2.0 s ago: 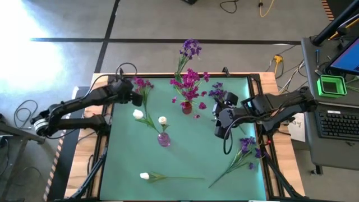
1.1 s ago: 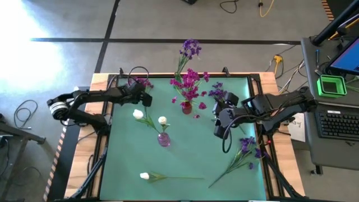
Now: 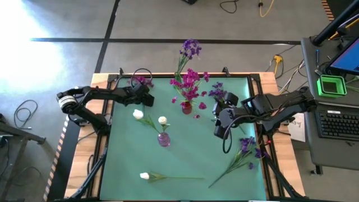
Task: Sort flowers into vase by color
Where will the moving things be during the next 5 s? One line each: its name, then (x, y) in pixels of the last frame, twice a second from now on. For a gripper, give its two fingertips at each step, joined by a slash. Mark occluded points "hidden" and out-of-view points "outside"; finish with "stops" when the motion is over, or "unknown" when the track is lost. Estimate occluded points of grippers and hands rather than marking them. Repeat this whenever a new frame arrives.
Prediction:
magenta flower sprig: (143, 89) (145, 86) (144, 75) (132, 37) (125, 53) (149, 60) (168, 61) (182, 62) (187, 63) (188, 64) (197, 60)
robot's left gripper: (140, 99)/(145, 100) (141, 98)/(141, 98) (141, 87)/(141, 87) (131, 56)/(131, 56) (134, 73)/(134, 73) (156, 78)/(156, 78) (173, 81)/(173, 81) (184, 82)/(184, 82) (188, 82)/(188, 82) (187, 82)/(187, 82) (186, 79)/(184, 85)
robot's right gripper: (212, 120)/(215, 112) (212, 120)/(215, 112) (211, 120)/(214, 112) (209, 119)/(211, 111) (196, 116)/(197, 107) (186, 97)/(189, 85) (181, 89)/(185, 74) (178, 88)/(182, 73) (179, 82)/(182, 74) (180, 79)/(181, 77) (183, 77)/(183, 76)

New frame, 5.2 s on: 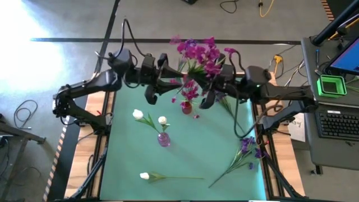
magenta flower sprig: (201, 59) (229, 47) (233, 62) (224, 75) (229, 78) (219, 79) (212, 78) (209, 78) (207, 79) (205, 79) (199, 79)
robot's left gripper: (183, 76)/(181, 85) (141, 62)/(144, 72) (134, 77)/(137, 86) (142, 84)/(144, 93) (142, 84)/(144, 93) (146, 83)/(149, 90) (143, 79)/(146, 86) stops
robot's right gripper: (189, 72)/(189, 71) (214, 62)/(215, 61) (219, 73)/(220, 73) (214, 82)/(214, 82) (216, 84)/(216, 83) (207, 85)/(207, 85) (200, 84)/(201, 83) (199, 85)/(200, 84) (199, 86)/(199, 85) (198, 87)/(199, 86) (194, 86)/(194, 85)

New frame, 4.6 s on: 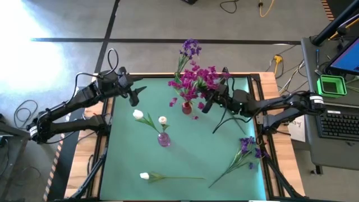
magenta flower sprig: (204, 79) (197, 79) (197, 79) (197, 82) (196, 82) (198, 81) (200, 79) (201, 77) (200, 73) (197, 72) (193, 75)
robot's right gripper: (198, 86)/(198, 86) (194, 86)/(194, 85) (194, 87)/(194, 86) (192, 88)/(193, 88) (191, 89)/(192, 88) (191, 89)/(191, 89) (193, 88)/(193, 87) (193, 87)/(193, 87) (192, 86)/(192, 85) (192, 86)/(192, 85) (189, 88)/(189, 87)

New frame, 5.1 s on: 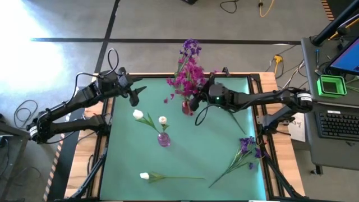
magenta flower sprig: (192, 75) (188, 79) (184, 84) (185, 84) (189, 85) stops
robot's left gripper: (143, 79)/(146, 87) (143, 80)/(146, 87) (143, 80)/(146, 87) (143, 80)/(146, 87) (143, 80)/(146, 87) (143, 80)/(146, 87) (143, 80)/(146, 87) (143, 80)/(146, 87) (143, 80)/(146, 87) (140, 74)/(144, 81) (134, 61)/(138, 69)
robot's right gripper: (188, 89)/(189, 88) (186, 93)/(187, 92) (186, 96)/(186, 96) (186, 96)/(187, 95) (187, 99)/(191, 93) (189, 97)/(191, 94) (191, 98)/(192, 97) (191, 99)/(194, 94) (194, 96)/(200, 88) (200, 100)/(205, 92) (203, 92)/(207, 82)

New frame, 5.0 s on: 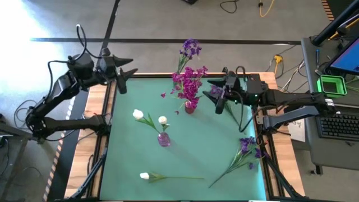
purple flower sprig: (222, 100) (222, 100) (222, 100) (222, 100) (222, 100) (221, 96) (226, 77) (229, 44) (215, 22) (203, 7) (199, 4)
robot's left gripper: (134, 61)/(138, 69) (130, 72)/(135, 79) (131, 79)/(136, 85) (131, 79)/(136, 85) (132, 77)/(137, 83) (132, 77)/(137, 83) (134, 73)/(138, 80) (143, 68)/(146, 76) (158, 61)/(159, 71) (162, 50)/(164, 61) (171, 41)/(171, 52)
robot's right gripper: (203, 92)/(207, 82) (218, 92)/(225, 85) (231, 106)/(238, 101) (227, 116)/(236, 112) (228, 115)/(234, 112) (229, 112)/(229, 112) (229, 94)/(230, 94) (227, 69)/(227, 69) (216, 41)/(216, 41) (207, 28)/(207, 28) (199, 26)/(199, 26)

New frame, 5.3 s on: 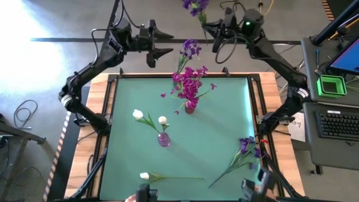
purple flower sprig: (197, 7) (191, 19) (187, 22) (187, 21) (188, 17) (181, 13) (170, 10) (159, 10) (149, 25) (153, 30) (160, 32)
robot's left gripper: (173, 38)/(173, 49) (178, 36)/(177, 48) (190, 37)/(187, 48) (200, 31)/(197, 41) (200, 33)/(200, 34) (193, 26)/(193, 26) (165, 10)/(165, 10) (166, 26)/(166, 26) (158, 40)/(158, 40) (166, 44)/(166, 44) (171, 49)/(171, 49)
robot's right gripper: (202, 26)/(202, 26) (198, 39)/(198, 39) (194, 43)/(194, 43) (194, 43)/(194, 42) (194, 41)/(194, 40) (196, 39)/(198, 33) (200, 40)/(203, 33) (199, 47)/(202, 40) (200, 51)/(203, 44) stops

